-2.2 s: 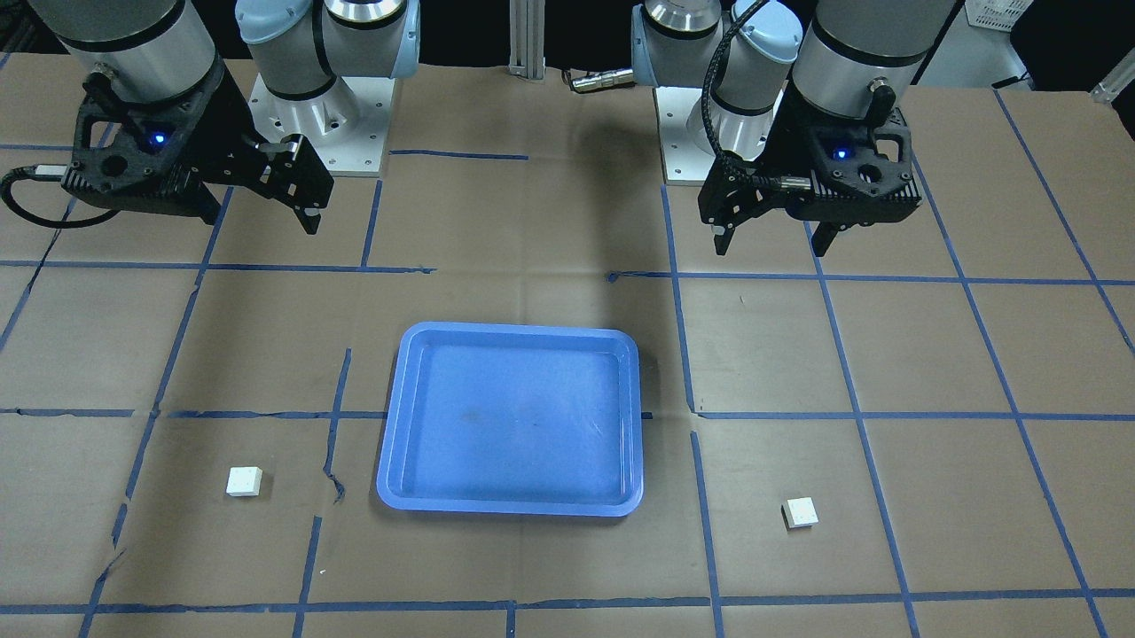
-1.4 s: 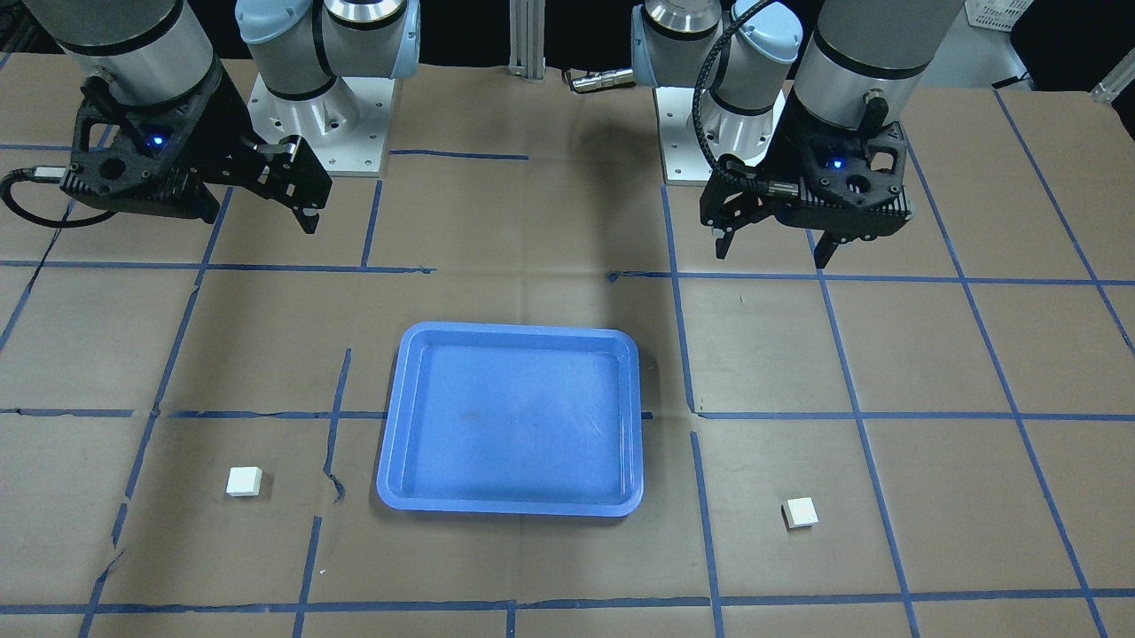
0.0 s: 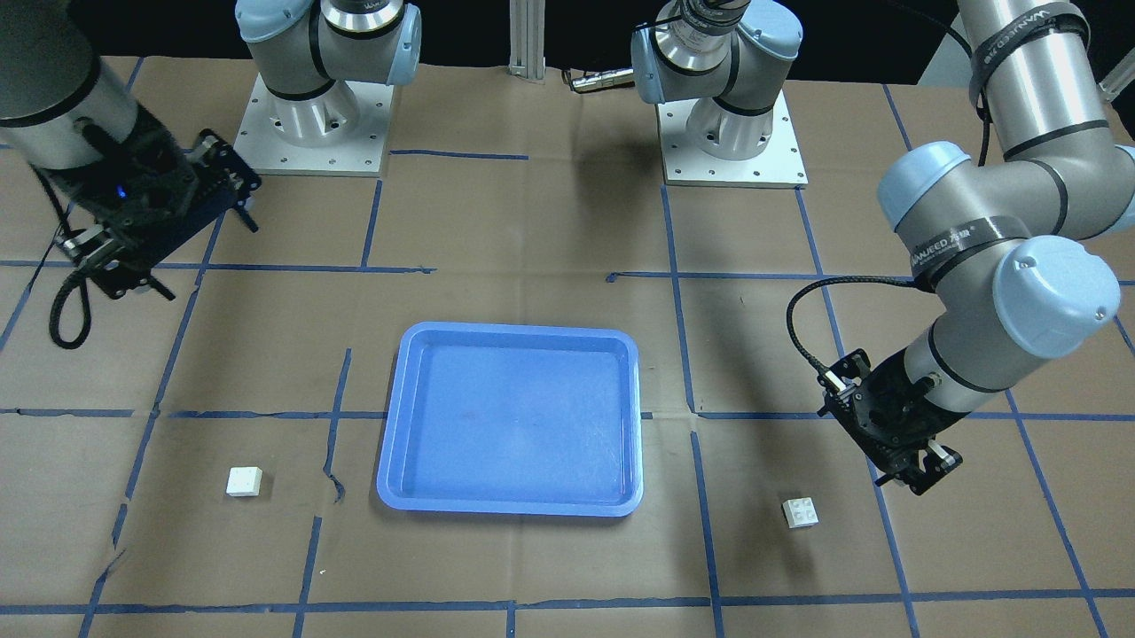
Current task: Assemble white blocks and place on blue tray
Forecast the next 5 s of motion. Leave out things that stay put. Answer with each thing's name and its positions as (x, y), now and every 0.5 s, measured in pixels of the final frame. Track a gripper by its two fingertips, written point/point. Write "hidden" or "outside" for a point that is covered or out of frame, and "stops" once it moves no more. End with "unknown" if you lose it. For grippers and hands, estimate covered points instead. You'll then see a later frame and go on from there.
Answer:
white block: (800, 512) (800, 512) (800, 512) (800, 512) (800, 512) (800, 512) (793, 512) (775, 509) (672, 477) (592, 451) (536, 428)
robot's left gripper: (875, 475)/(821, 413) (869, 537)/(836, 470) (849, 547)/(818, 484) (832, 542)/(803, 480) (822, 540)/(797, 480) (817, 537)/(795, 483) (808, 524)/(797, 499) (788, 526)/(779, 500) (677, 492)/(674, 465) (580, 459)/(581, 434) (545, 443)/(546, 419)
robot's right gripper: (250, 231)/(173, 290) (144, 291)/(90, 372) (135, 349)/(108, 433) (178, 392)/(156, 470) (229, 434)/(206, 504) (253, 439)/(234, 505) (254, 443)/(237, 508) (252, 451)/(235, 508) (253, 463)/(243, 498) (246, 470)/(239, 496) (224, 464)/(215, 492)

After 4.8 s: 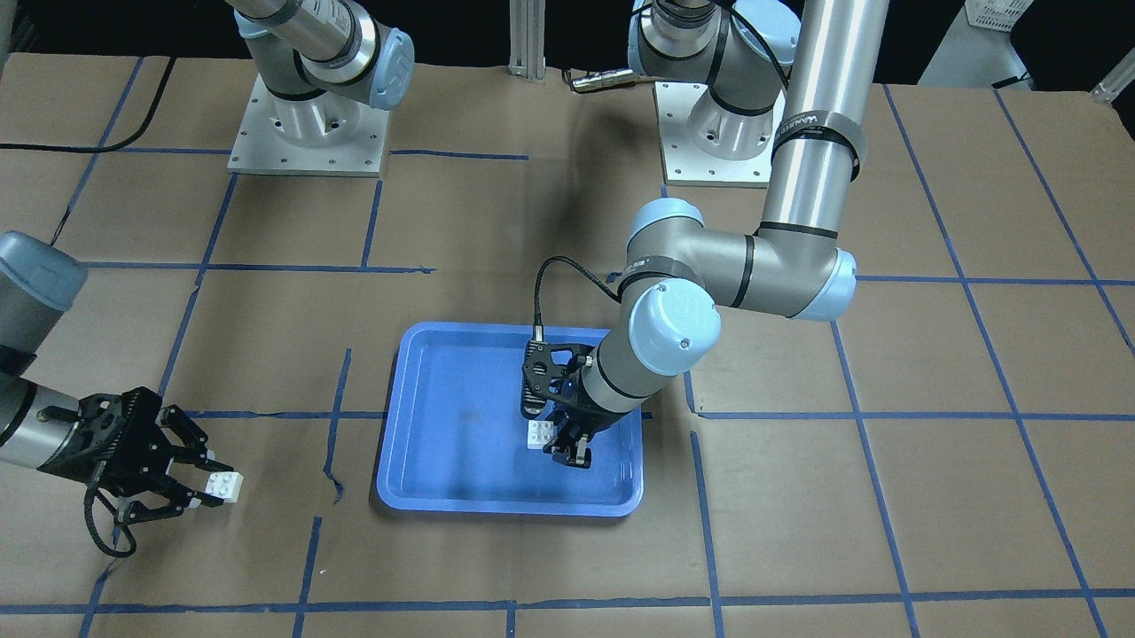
white block: (539, 434) (529, 417) (522, 403) stops
white block: (223, 486) (230, 440) (237, 406) (247, 402) (265, 396) (312, 383) (359, 370) (414, 371) (456, 385) (483, 395) (493, 395)
robot's left gripper: (550, 449)/(551, 425) (536, 430)/(538, 407) (530, 417)/(533, 394) (533, 414)/(535, 390) (535, 424)/(540, 376) (570, 397)/(571, 335) (629, 343)/(619, 278) (682, 320)/(647, 256) (708, 297)/(641, 249) (731, 274)/(648, 246) (742, 264)/(656, 245)
robot's right gripper: (231, 473)/(222, 500) (221, 424)/(211, 452) (249, 392)/(241, 420) (259, 388)/(251, 416) (263, 387)/(256, 415) (290, 382)/(285, 409) (356, 361)/(355, 387) (423, 359)/(421, 383) (468, 376)/(465, 399) (488, 388)/(485, 410) (499, 386)/(496, 408)

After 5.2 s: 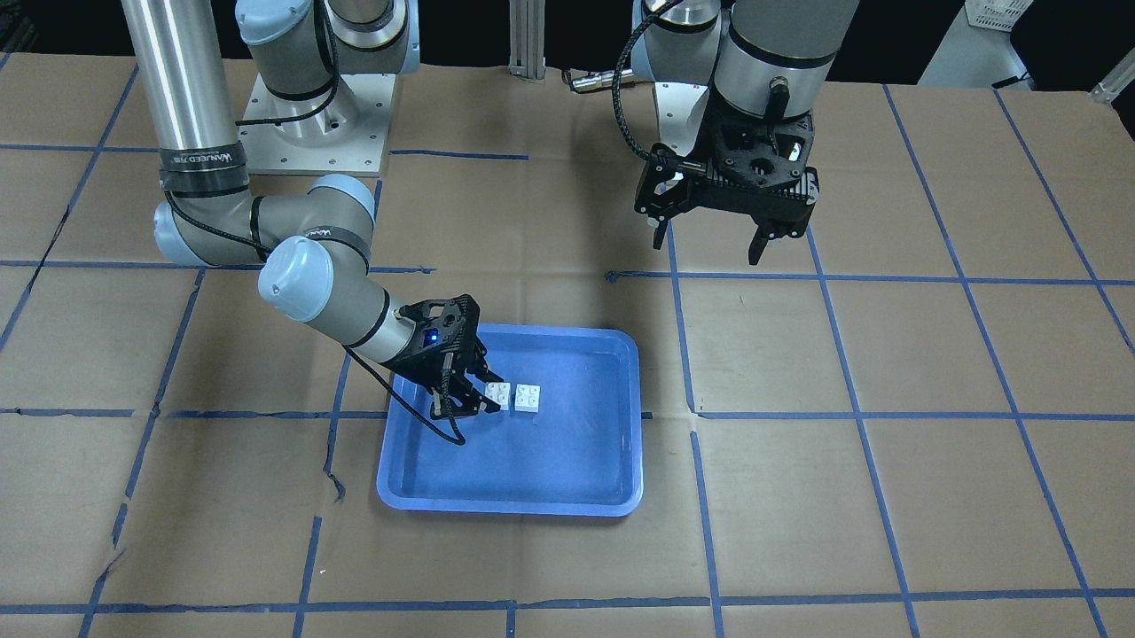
robot's left gripper: (747, 260)/(660, 246) (756, 259)/(669, 248) (757, 259)/(670, 249) (765, 262)/(678, 252) stops

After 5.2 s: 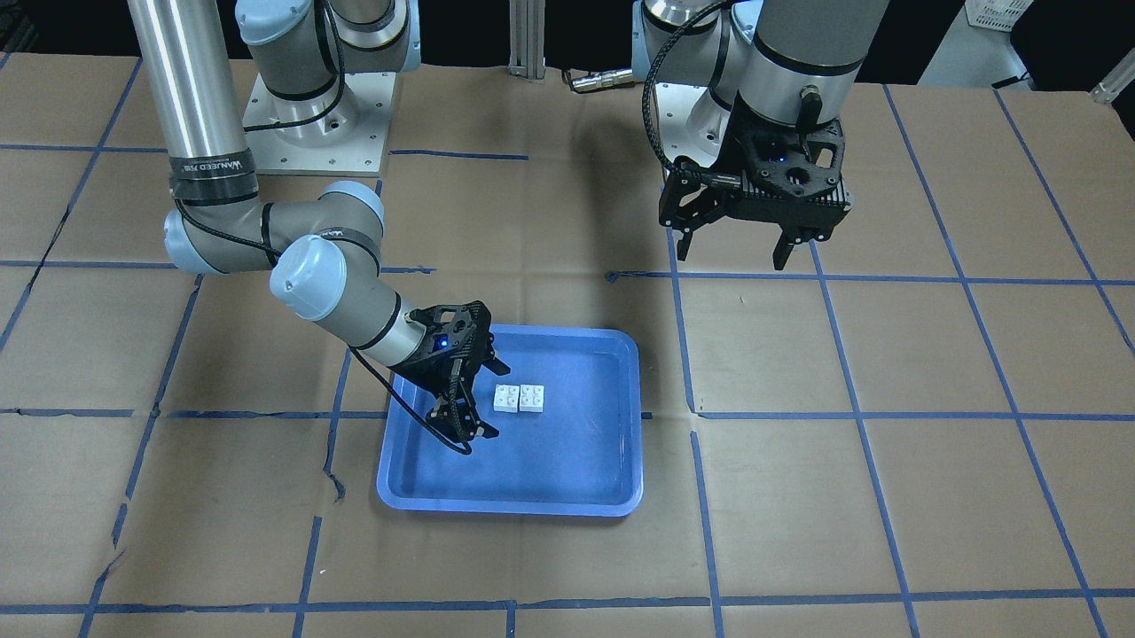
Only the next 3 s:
robot's right gripper: (508, 375)/(496, 433) (501, 383)/(481, 445) (451, 365)/(409, 428) (390, 343)/(315, 381) (350, 289)/(262, 298) (324, 252)/(232, 248) (323, 252)/(231, 247)

